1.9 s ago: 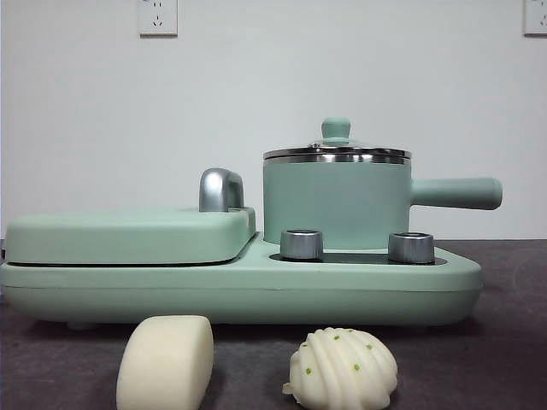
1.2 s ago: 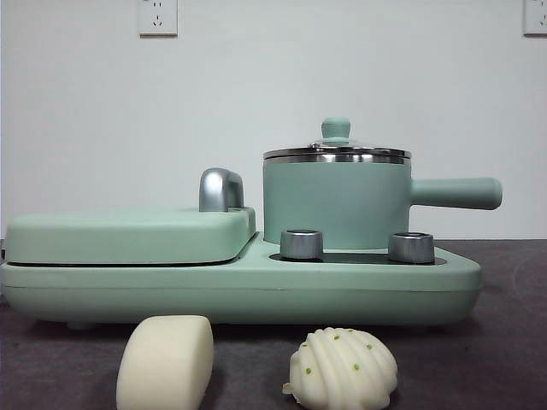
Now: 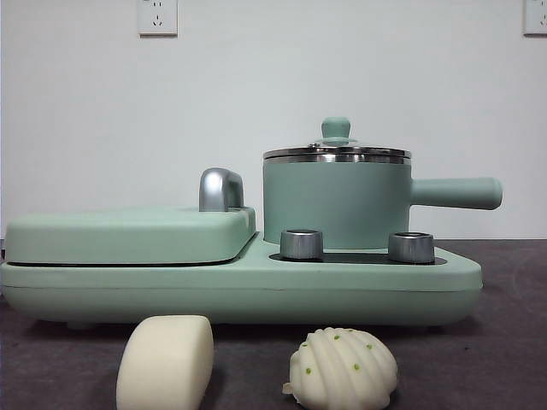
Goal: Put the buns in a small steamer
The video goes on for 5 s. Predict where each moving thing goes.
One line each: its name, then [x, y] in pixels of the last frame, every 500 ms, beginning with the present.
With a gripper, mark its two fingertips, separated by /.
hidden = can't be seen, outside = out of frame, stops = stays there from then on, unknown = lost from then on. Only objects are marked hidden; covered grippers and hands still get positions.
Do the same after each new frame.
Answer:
glass pot lid with green knob: [337, 144] [337, 144] [337, 144] [337, 144] [337, 144] [337, 144] [337, 144] [337, 144] [337, 144] [332, 130] [263, 61]
left gripper: outside [39, 22]/[45, 17] [38, 27]/[67, 7] [116, 21]/[137, 5] [228, 61]/[256, 41] [297, 89]/[326, 75] [325, 123]/[355, 112] [334, 137]/[355, 131] [340, 137]/[355, 132] [335, 116]/[350, 112] [262, 44]/[280, 43]
right gripper: outside [515, 19]/[521, 25] [503, 21]/[529, 29] [503, 21]/[529, 29] [503, 21]/[529, 29] [503, 21]/[529, 29] [503, 21]/[529, 29] [503, 21]/[529, 29] [503, 21]/[529, 29] [503, 21]/[529, 29] [499, 22]/[524, 33]

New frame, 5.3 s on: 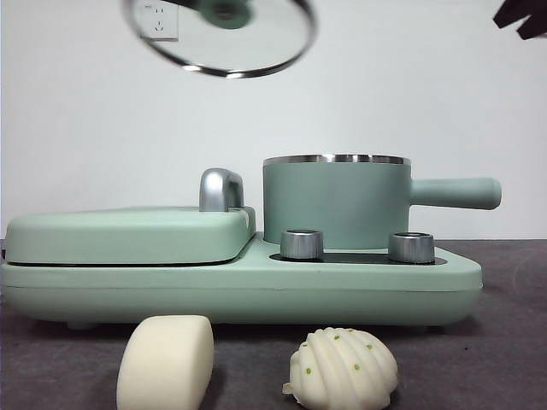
glass pot lid with green knob: [220, 19] [94, 29] [66, 19] [59, 18] [55, 18] stops
plain white steamed bun: [165, 366] [165, 366] [165, 366] [165, 366] [165, 366] [167, 360] [242, 148] [364, 41] [343, 79] [318, 143] hidden
left gripper: [218, 0]/[237, 0] [109, 2]/[128, 5] outside outside outside outside outside outside outside outside outside
right gripper: [497, 23]/[521, 35] [423, 1]/[438, 23] [296, 78]/[320, 107] [210, 230]/[254, 233] [137, 400]/[201, 367] [150, 403]/[203, 370] [216, 164]/[280, 177] [343, 38]/[401, 70] [323, 82]/[372, 97] [300, 154]/[344, 162] [296, 195]/[340, 202]

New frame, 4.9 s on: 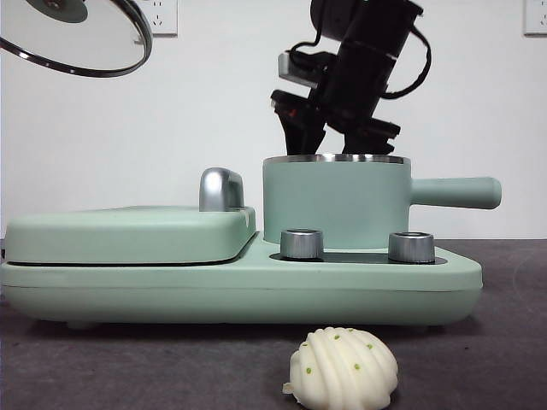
twisted bun with green flecks: [343, 371] [343, 371] [343, 371] [343, 371] [343, 371] [343, 371] [343, 371] [340, 363] [334, 217] [373, 20] [372, 80]
right gripper: [297, 193]/[340, 200] [290, 201]/[339, 207] [285, 91]/[336, 105] [274, 41]/[329, 66] [275, 93]/[333, 122] [266, 291]/[351, 254] [298, 398]/[376, 363] [312, 376]/[369, 348] [309, 208]/[372, 202] [351, 6]/[415, 10] [353, 66]/[398, 71]

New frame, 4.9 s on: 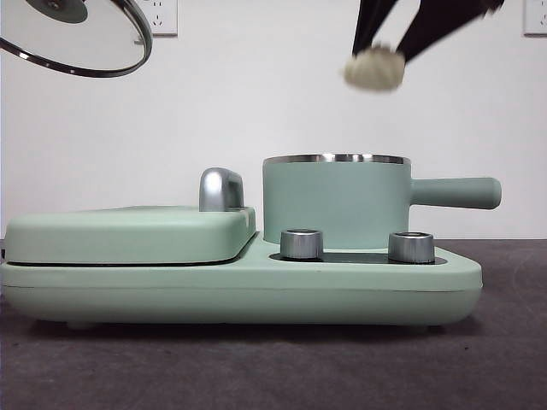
glass pot lid with green knob: [51, 20] [51, 20] [51, 20] [51, 20] [51, 20] [61, 20] [123, 33] [221, 74] [298, 107] [323, 128] [331, 137]
twisted bun with green flecks: [374, 68] [352, 157] hidden hidden hidden hidden hidden hidden hidden hidden hidden
left gripper: outside outside outside outside outside outside [135, 11]/[156, 10] [229, 59]/[248, 55] [303, 88]/[319, 83] [328, 114]/[343, 109] [335, 126]/[350, 122]
right gripper: [356, 54]/[402, 60] [333, 147]/[371, 150] [325, 171]/[364, 177] [328, 61]/[376, 74] [382, 12]/[434, 20] [460, 52]/[515, 70] outside outside outside outside outside

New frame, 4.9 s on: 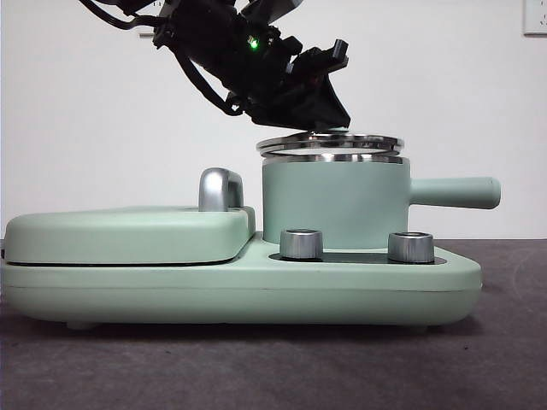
left gripper: [334, 126]/[349, 122] [339, 126]/[354, 121] [340, 134]/[355, 131] [337, 137]/[357, 133] [297, 134]/[334, 126] [199, 125]/[238, 108] [100, 129]/[142, 105] [27, 122]/[71, 95] [32, 107]/[49, 97] [20, 112]/[29, 107] outside
right gripper: outside outside outside outside outside outside outside [406, 128]/[462, 160] [405, 143]/[427, 156] [408, 143]/[417, 151] [408, 143]/[416, 150]

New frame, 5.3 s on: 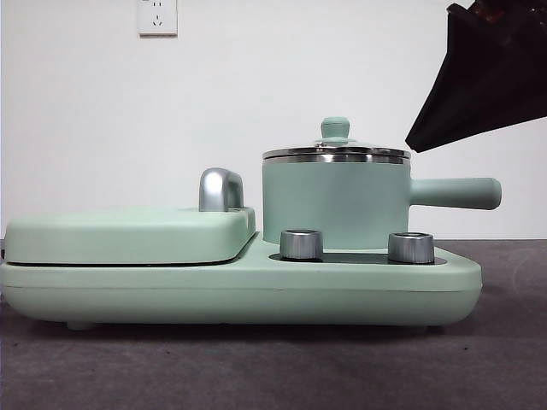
right gripper: [408, 143]/[416, 150] [408, 143]/[416, 150] [408, 143]/[416, 150] [420, 129]/[428, 136] outside outside outside outside outside outside outside

